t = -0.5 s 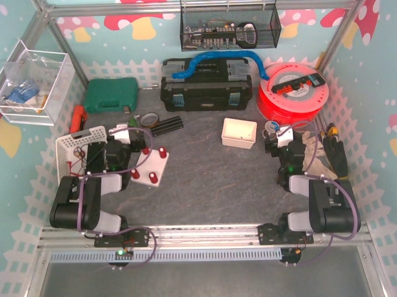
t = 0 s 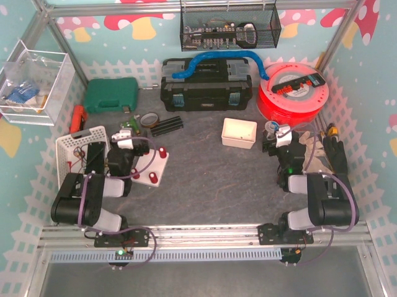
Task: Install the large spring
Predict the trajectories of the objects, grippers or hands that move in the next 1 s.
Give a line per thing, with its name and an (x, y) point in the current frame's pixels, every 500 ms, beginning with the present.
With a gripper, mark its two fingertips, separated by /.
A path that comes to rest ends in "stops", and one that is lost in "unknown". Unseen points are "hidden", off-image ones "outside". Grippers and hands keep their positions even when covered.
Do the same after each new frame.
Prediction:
robot's right gripper: (264, 133)/(286, 128) (266, 136)/(289, 133) (272, 134)/(295, 134)

